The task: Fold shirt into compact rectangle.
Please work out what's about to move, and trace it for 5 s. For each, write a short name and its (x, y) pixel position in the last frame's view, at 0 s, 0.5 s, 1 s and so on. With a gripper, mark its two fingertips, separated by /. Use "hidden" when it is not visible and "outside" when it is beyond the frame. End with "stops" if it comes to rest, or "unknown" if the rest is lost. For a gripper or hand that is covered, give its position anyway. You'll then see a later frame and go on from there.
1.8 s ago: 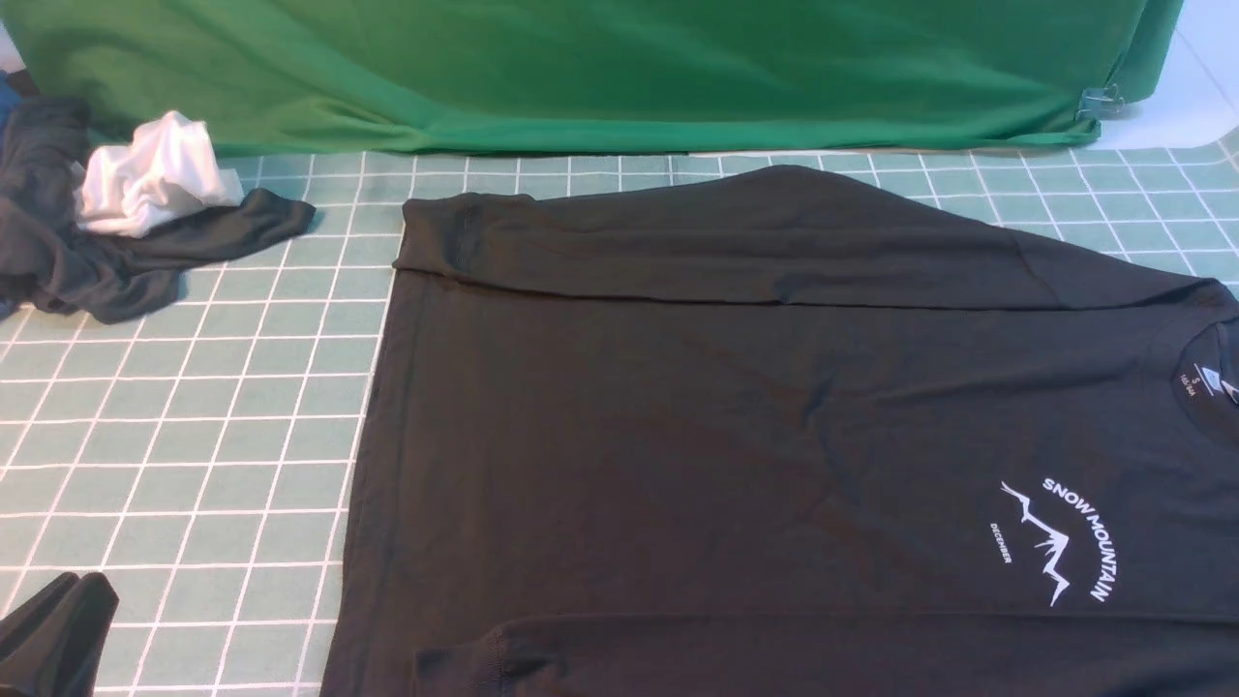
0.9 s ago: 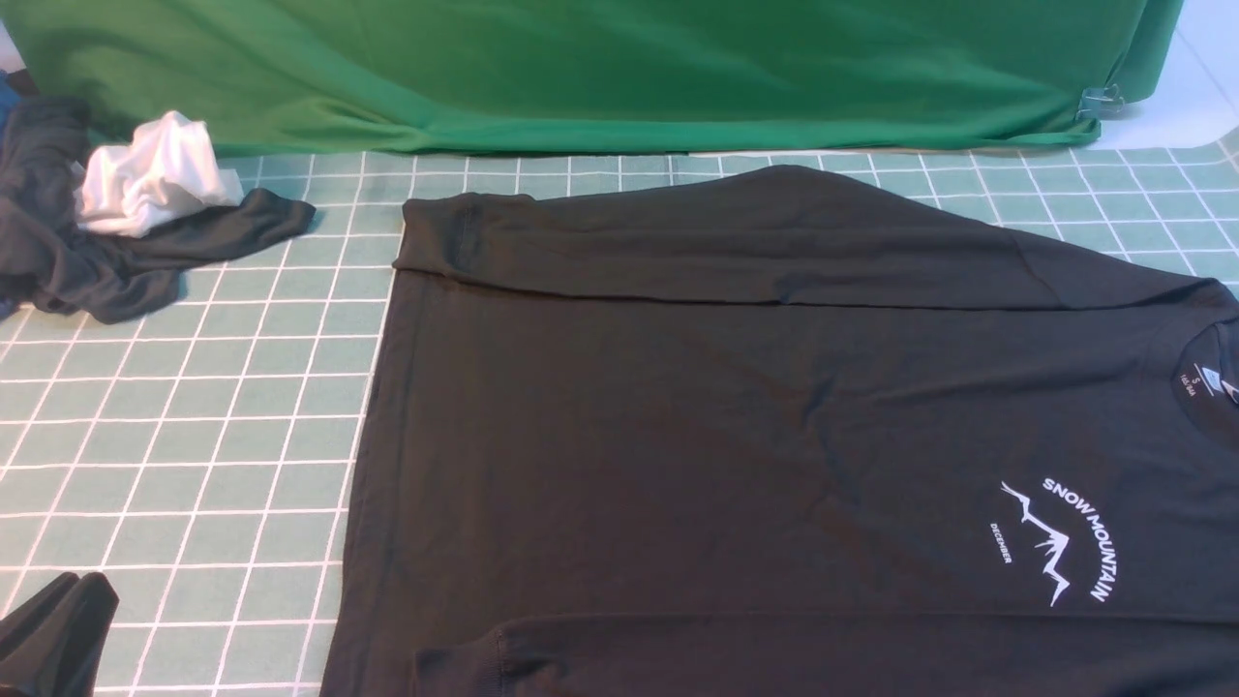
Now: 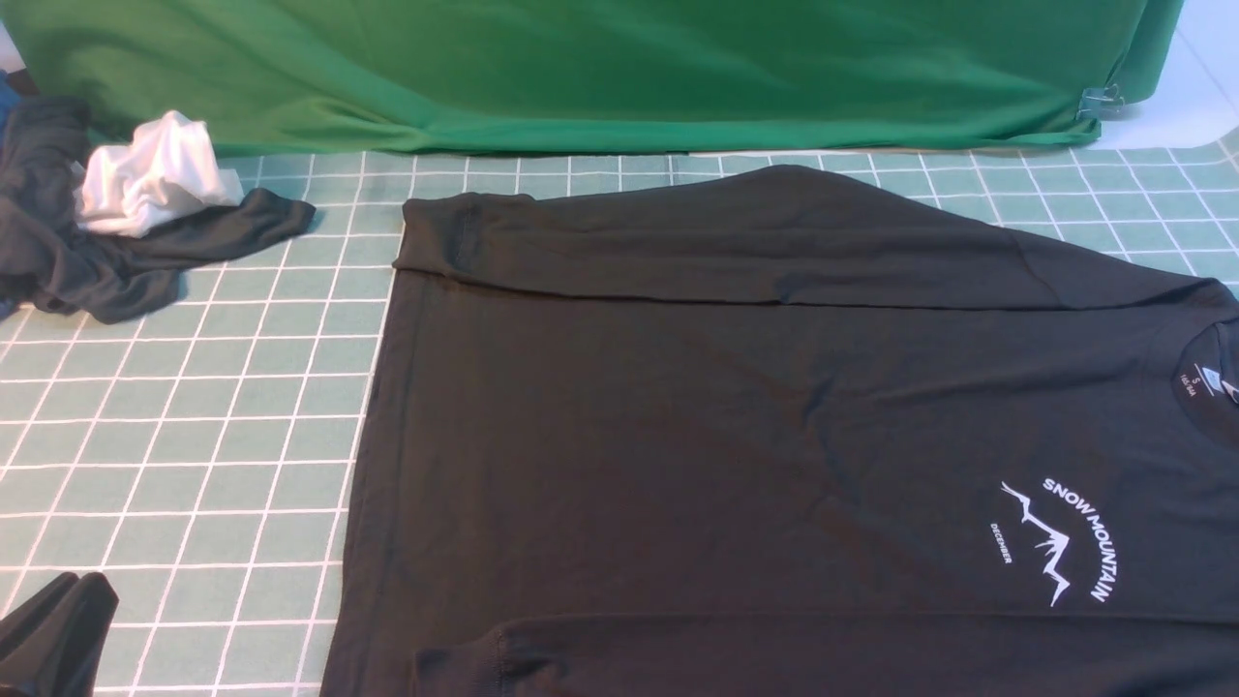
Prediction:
robot's left gripper: (84, 591)/(91, 592) (124, 558)/(122, 554) outside (316, 601)/(322, 600) (411, 636)/(455, 636) (409, 670)/(476, 669) outside (426, 658)/(484, 659) (448, 677)/(472, 676) (452, 638)/(454, 638) (450, 429)/(451, 428)

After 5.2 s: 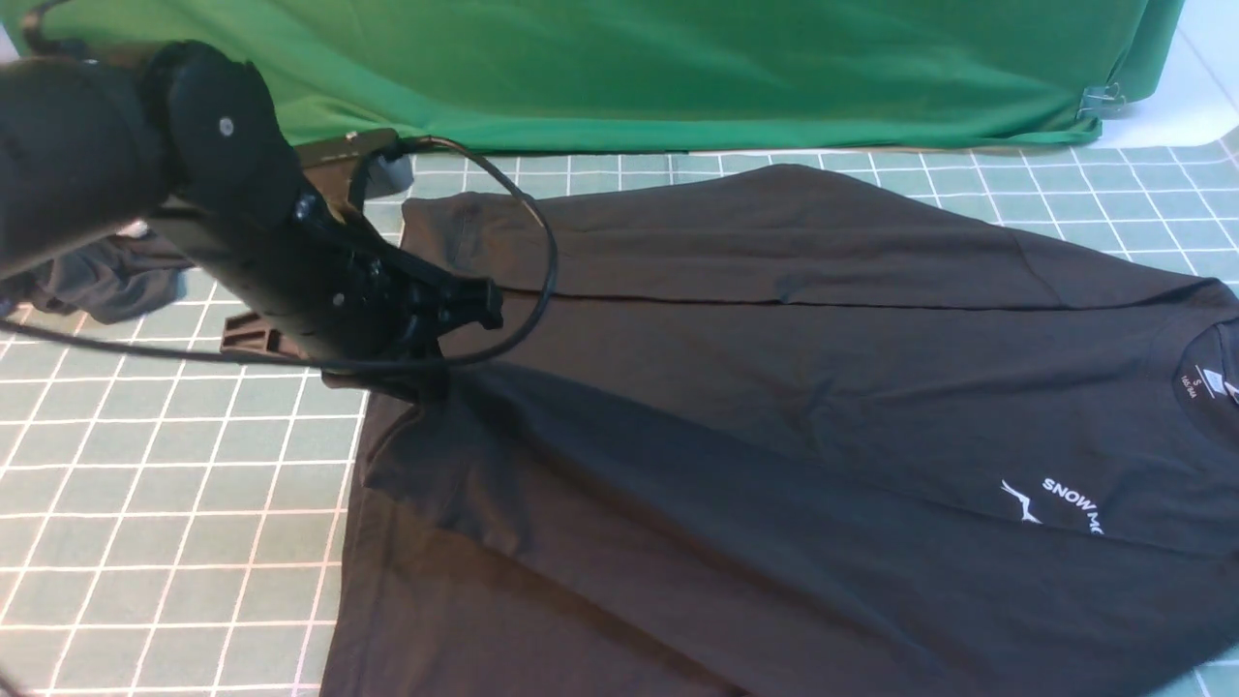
robot's left gripper: (430, 388)/(431, 388) (432, 383)/(434, 383) (373, 239)/(418, 223) (409, 285)/(443, 258) (437, 278)/(463, 246) (434, 252)/(456, 218) (456, 265)/(468, 243) (451, 176)/(452, 174) (430, 375)/(432, 374) (395, 461)/(409, 455) (274, 391)/(347, 369)

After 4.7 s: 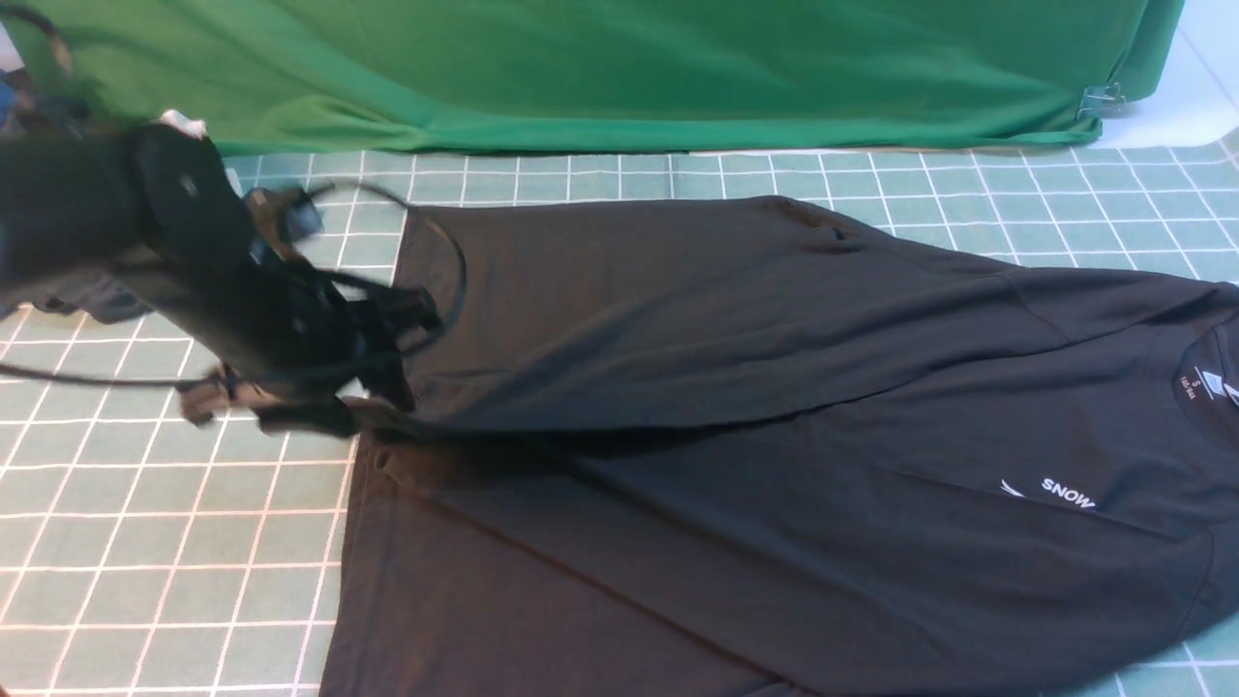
robot's left gripper: (357, 422)/(402, 404) (245, 549)/(325, 527) outside outside outside outside outside (310, 668)/(312, 667) (312, 652)/(315, 651) outside outside
robot's right gripper: outside outside outside outside outside outside (1008, 693)/(1043, 621) (1028, 695)/(1050, 618) (1013, 656)/(1017, 642) outside outside

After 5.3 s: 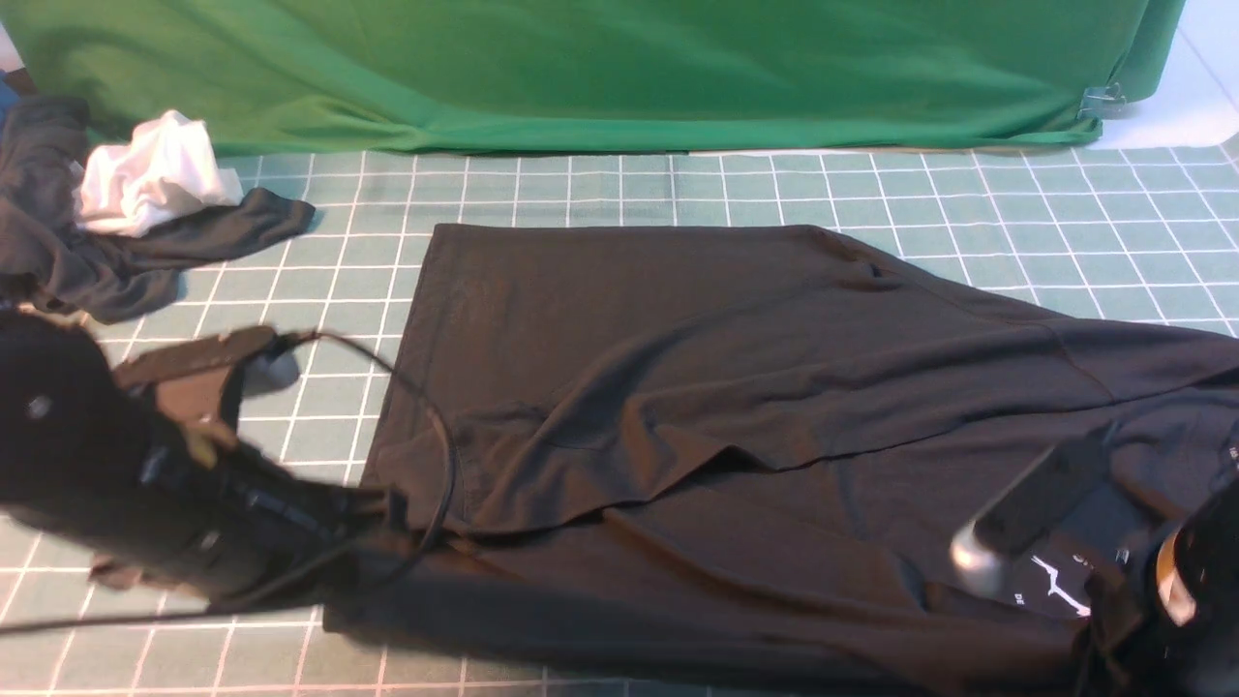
dark long-sleeve shirt: (790, 470) (789, 417) (783, 374) (782, 356) stops
robot's left gripper: (335, 583)/(337, 583) (367, 322)/(369, 321) (387, 256)/(389, 255) (404, 228)/(407, 227) (345, 135)/(386, 111) (345, 126)/(402, 96) (348, 132)/(402, 105) (350, 140)/(404, 115) stops
robot's right gripper: (1107, 693)/(1111, 688) (1040, 441)/(1045, 438) (944, 296)/(948, 293) (915, 254)/(928, 246) (926, 169)/(959, 151) (918, 291)/(921, 290) (1063, 155)/(1067, 154) outside (1237, 471)/outside outside outside

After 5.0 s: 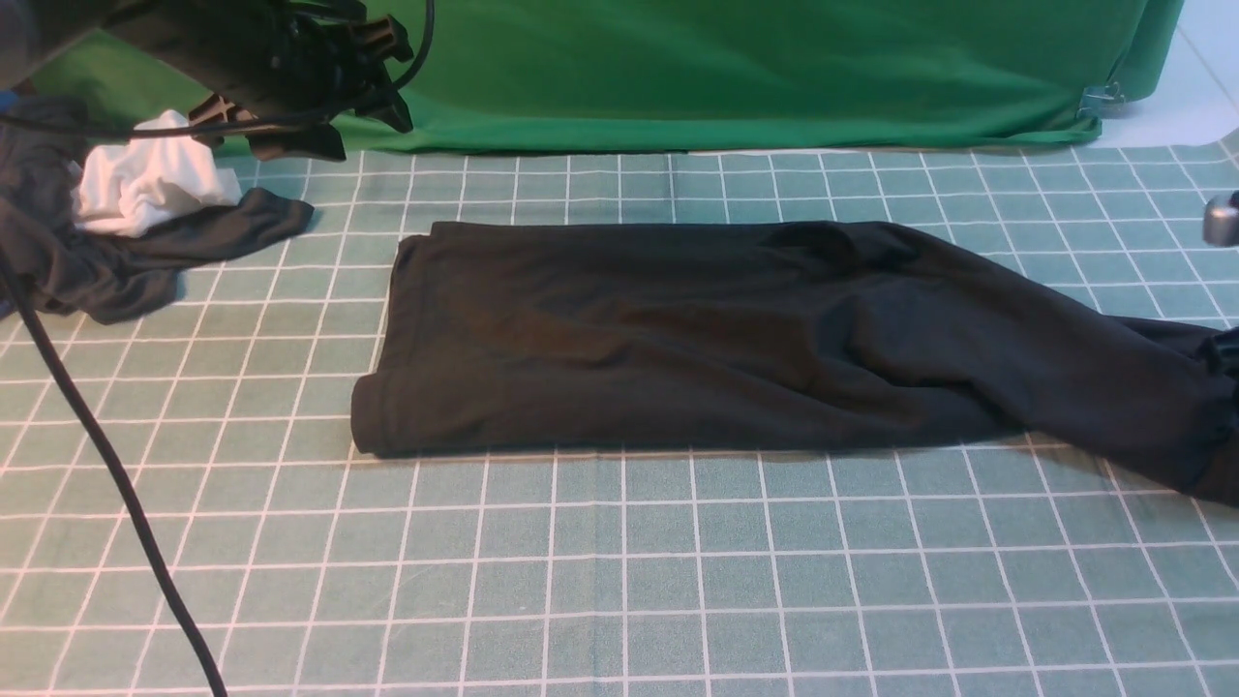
dark long-sleeve shirt: (784, 350) (785, 350) (788, 348) (794, 348) (805, 348) (805, 348) (805, 348) (899, 358) (848, 348) (762, 349) (738, 353)
robot's left gripper: (346, 143)/(401, 121) (346, 144)/(401, 122) (346, 144)/(401, 122) (343, 150)/(398, 128) (342, 154)/(397, 133) (343, 161)/(399, 141) (362, 171)/(409, 152) (340, 122)/(343, 121) (375, 206)/(376, 206) (374, 192)/(376, 192) (383, 188)/(384, 188)
robot's right gripper: outside (1204, 450)/(1233, 448) outside outside outside outside outside outside (1083, 140)/(1090, 141) (627, 240)/(633, 240) (508, 298)/(564, 297)

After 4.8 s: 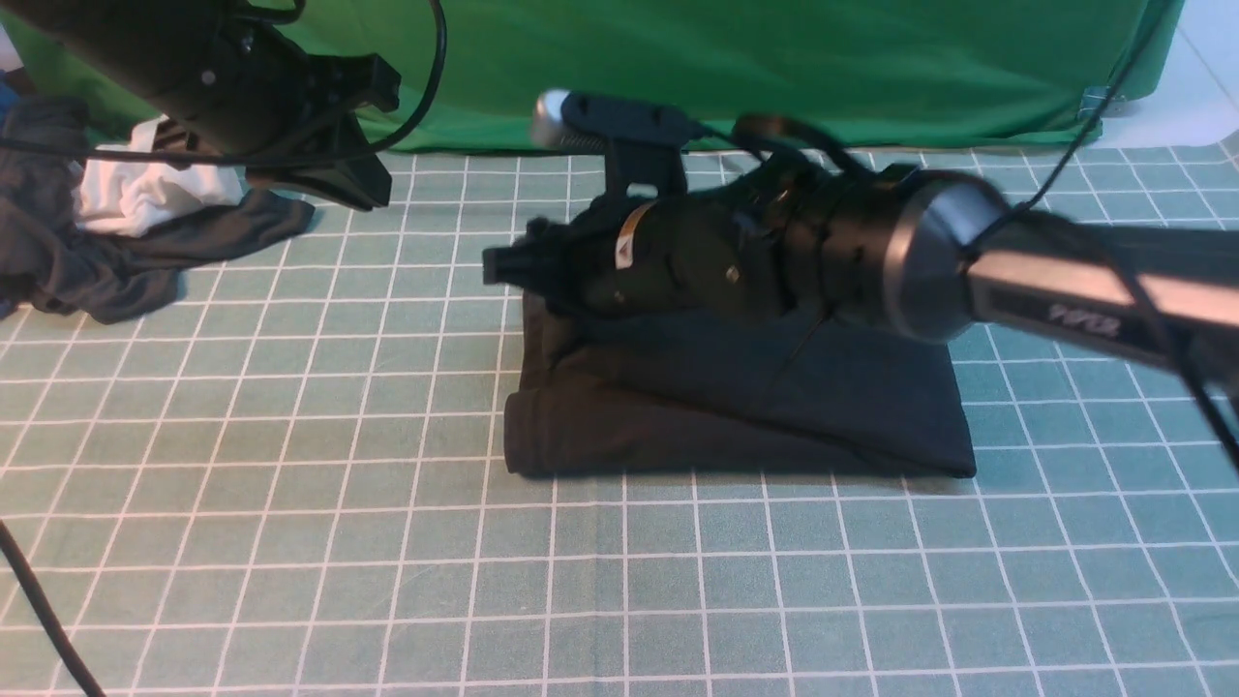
robot's left gripper: (375, 191)/(377, 190) (382, 186)/(384, 185) (387, 177)/(389, 176) (387, 175)/(389, 175) (387, 174)/(389, 174) (380, 169)/(382, 169) (388, 160)/(390, 159) (399, 167)/(401, 166) (397, 180)/(399, 179) (361, 161)/(364, 161) (308, 400)/(311, 400)
robot's right gripper: (538, 277)/(552, 277) (581, 213)/(631, 203) (1226, 46)/(1230, 45) outside outside outside outside outside outside stops

